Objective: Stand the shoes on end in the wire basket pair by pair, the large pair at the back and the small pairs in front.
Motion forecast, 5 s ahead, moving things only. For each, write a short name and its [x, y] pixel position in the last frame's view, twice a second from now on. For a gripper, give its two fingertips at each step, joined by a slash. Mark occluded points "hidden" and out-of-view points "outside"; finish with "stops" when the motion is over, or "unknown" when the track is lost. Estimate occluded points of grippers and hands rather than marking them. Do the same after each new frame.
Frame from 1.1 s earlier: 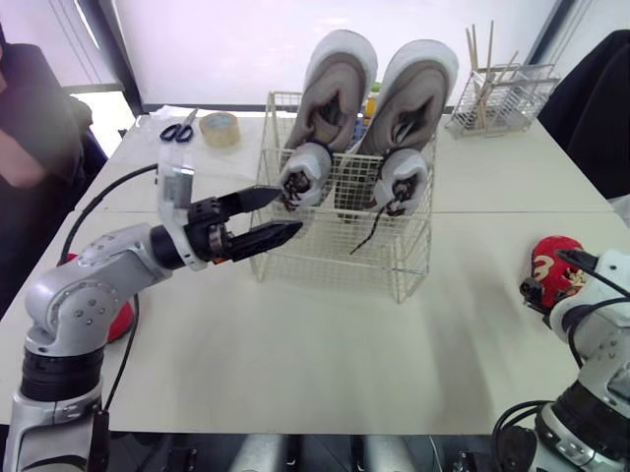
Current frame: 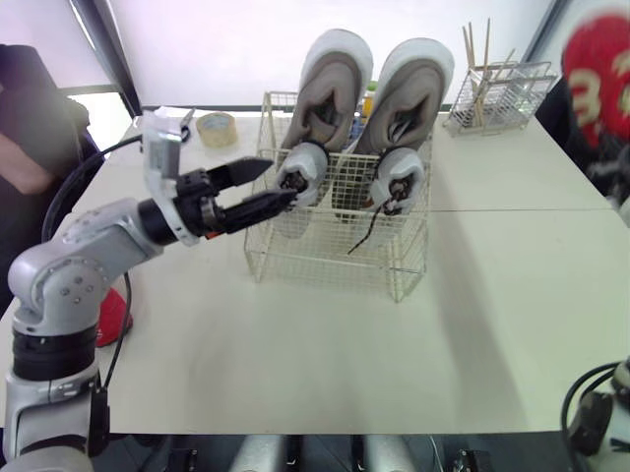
small red shoe: [602, 81] [380, 109] [306, 159] [302, 169] [309, 127] [332, 101] [342, 107] [377, 163] [394, 223] [384, 239] [371, 240]
left gripper: [274, 162]/[297, 194] [234, 119]/[248, 137] [239, 150]/[258, 164] [248, 164]/[268, 173] [254, 146]/[268, 145] [271, 137]/[287, 133] [274, 171]/[292, 177] [256, 194]/[275, 209] [245, 201]/[264, 222] [212, 202]/[240, 220] [156, 200]/[196, 212]
right gripper: [605, 123]/[614, 138] [445, 105]/[447, 132] [380, 127]/[383, 156] [386, 111]/[388, 177] [436, 105]/[436, 132] [359, 122]/[355, 106] [354, 120]/[348, 103] [382, 159]/[380, 168] [394, 207]/[394, 237] [365, 196]/[378, 245] [326, 151]/[362, 230]

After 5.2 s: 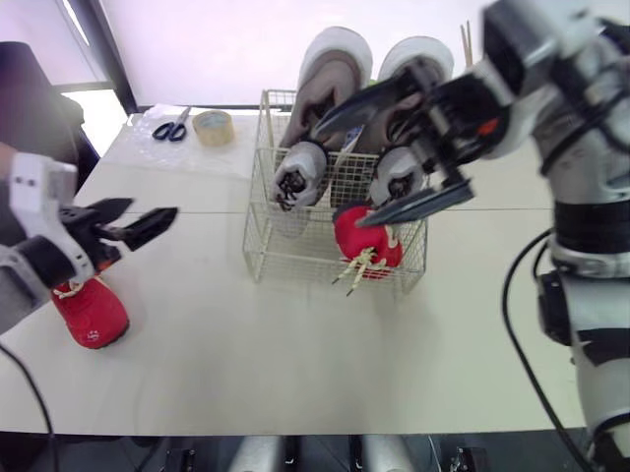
small red shoe: [366, 240] [366, 240] [366, 240] [366, 240] [366, 240] [366, 240] [366, 240] [372, 241] [378, 241] stops
small red shoe: [89, 303] [89, 303] [89, 303] [82, 304] [69, 278] [146, 196] [246, 102] [266, 140] [286, 177] [304, 210] [310, 226]
left gripper: [134, 200]/[179, 209] [77, 226]/[107, 234] [21, 251]/[34, 259] [59, 269]/[61, 278] [64, 254]/[69, 261] [133, 165]/[141, 168] [222, 61]/[233, 58] [241, 106]/[253, 105] [260, 150]/[273, 153] [271, 188]/[291, 199] [256, 196]/[299, 233]
right gripper: [310, 134]/[355, 224] [302, 166]/[346, 247] [294, 198]/[337, 271] [302, 199]/[339, 271] [312, 190]/[343, 263] [338, 180]/[356, 248] [368, 169]/[372, 232] stops

